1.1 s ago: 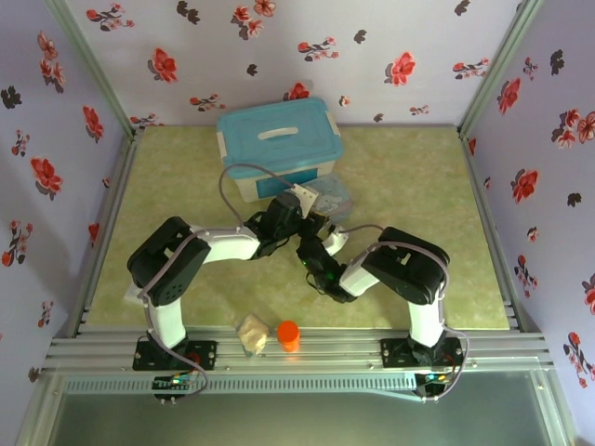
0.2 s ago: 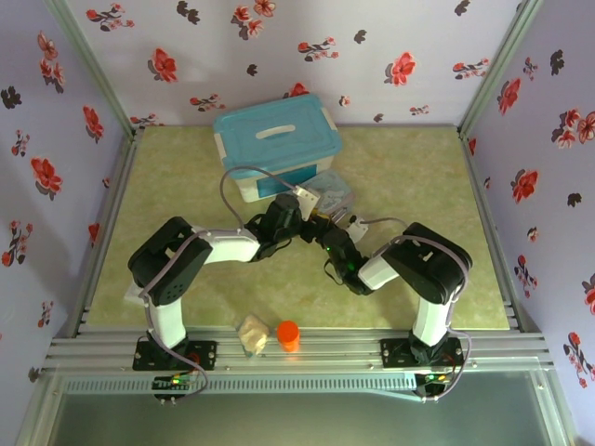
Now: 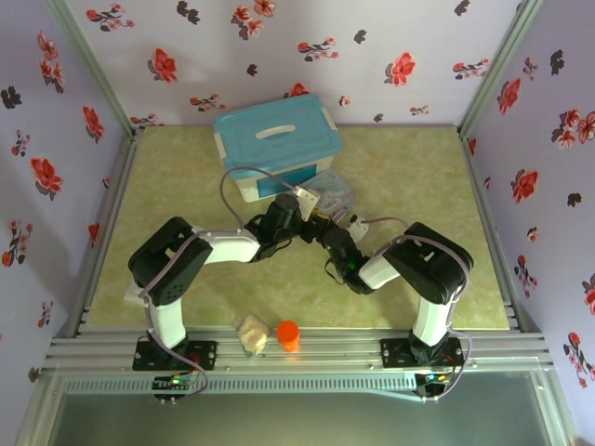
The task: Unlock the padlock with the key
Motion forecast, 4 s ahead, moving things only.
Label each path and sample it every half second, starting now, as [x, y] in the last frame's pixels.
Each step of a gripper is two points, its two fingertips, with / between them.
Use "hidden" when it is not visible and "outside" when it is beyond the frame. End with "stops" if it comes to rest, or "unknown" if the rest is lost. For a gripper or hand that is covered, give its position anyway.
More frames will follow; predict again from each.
small cartoon tin box: [323, 199] [322, 198] [318, 201] [310, 206] stops
brass padlock with key: [335, 217] [348, 217] [353, 216] hidden hidden hidden [369, 260] stops
robot's left gripper: [318, 214]/[327, 220] [317, 215]/[326, 221] [307, 216]/[317, 221] [289, 215]/[303, 220] [278, 213]/[297, 220] [261, 206]/[284, 211] [174, 210]/[210, 206] [155, 220]/[188, 215] [155, 214]/[187, 208]
robot's right gripper: [329, 223]/[331, 225] [340, 218]/[341, 219] [343, 226]/[344, 227] [345, 255]/[346, 255] [356, 266]/[362, 267] [364, 264]/[377, 265] [378, 221]/[413, 221] [404, 211]/[437, 218] [409, 207]/[441, 216]

